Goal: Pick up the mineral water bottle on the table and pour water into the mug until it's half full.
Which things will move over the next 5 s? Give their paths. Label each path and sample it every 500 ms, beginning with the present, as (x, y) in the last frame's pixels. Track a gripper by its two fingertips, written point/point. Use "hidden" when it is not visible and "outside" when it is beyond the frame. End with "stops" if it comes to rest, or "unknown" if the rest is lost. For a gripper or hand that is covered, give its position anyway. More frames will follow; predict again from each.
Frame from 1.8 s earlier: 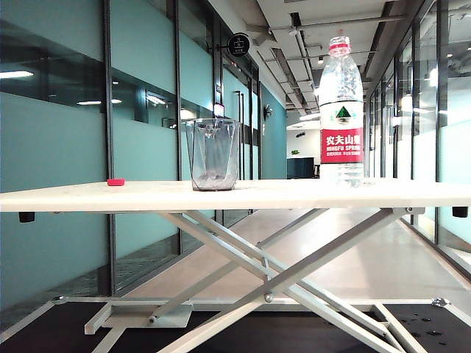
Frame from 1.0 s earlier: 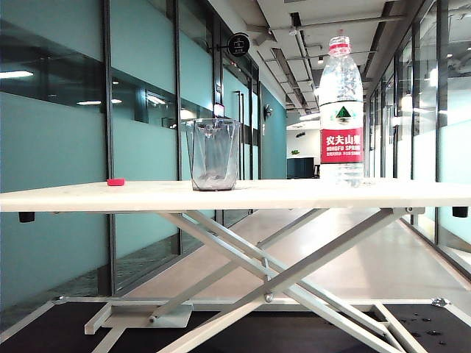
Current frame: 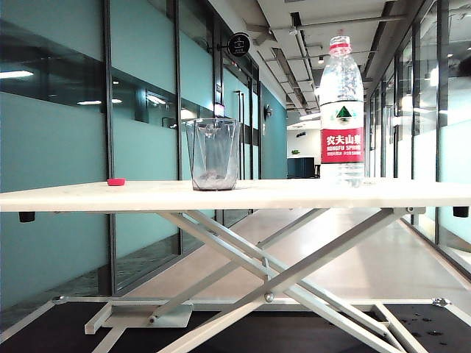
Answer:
clear water bottle with red label: (341, 114) (341, 114) (341, 114) (340, 114) (339, 115) (338, 115) (339, 115) (334, 114) (321, 110) (308, 105) (308, 107)
robot's right gripper: outside (466, 29)/outside (383, 70)/(432, 69) (330, 118)/(369, 116) (318, 147)/(354, 144) (314, 145)/(349, 144) (322, 145)/(339, 145) (322, 144)/(333, 143) (318, 140)/(329, 134) (315, 130)/(323, 120) (325, 133)/(329, 120)

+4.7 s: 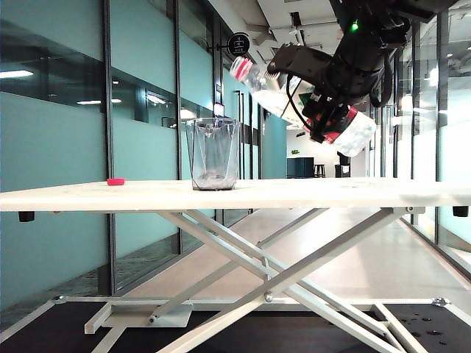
clear water bottle with red label: (304, 104) (311, 109) (315, 109) (313, 105) (314, 104) (313, 100) (309, 97) (309, 97) (308, 96) (297, 85) (307, 101)
robot's right gripper: (317, 132)/(323, 120) (325, 133)/(328, 119) (334, 127)/(334, 113) (331, 120)/(329, 106) (333, 117)/(331, 103) (330, 111)/(328, 97) (328, 110)/(326, 95) (329, 108)/(326, 94) (328, 108)/(325, 94) (304, 115)/(313, 105) (294, 129)/(306, 130)

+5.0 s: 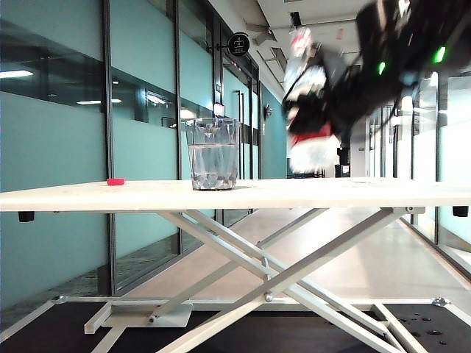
clear water bottle with red label: (308, 102) (300, 109) (292, 115) stops
robot's right gripper: (292, 132)/(304, 133) (270, 150)/(309, 157) (288, 124)/(324, 131) (353, 43)/(364, 48) (465, 2)/(465, 2) outside outside outside outside outside outside

